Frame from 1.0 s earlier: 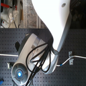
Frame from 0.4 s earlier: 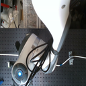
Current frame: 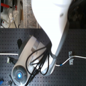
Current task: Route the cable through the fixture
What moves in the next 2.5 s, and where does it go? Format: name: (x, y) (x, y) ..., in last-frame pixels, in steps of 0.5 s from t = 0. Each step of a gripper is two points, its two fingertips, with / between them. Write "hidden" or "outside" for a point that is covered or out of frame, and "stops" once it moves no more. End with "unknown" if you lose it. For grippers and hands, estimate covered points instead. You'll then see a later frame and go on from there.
white cable: (44, 57) (43, 56) (43, 55) (43, 55) (43, 55) (43, 54)
robot gripper: (36, 54)/(35, 56) (33, 52)/(32, 54) (30, 51)/(30, 53) (29, 50)/(29, 52) (28, 48)/(28, 50) (28, 47)/(27, 49)

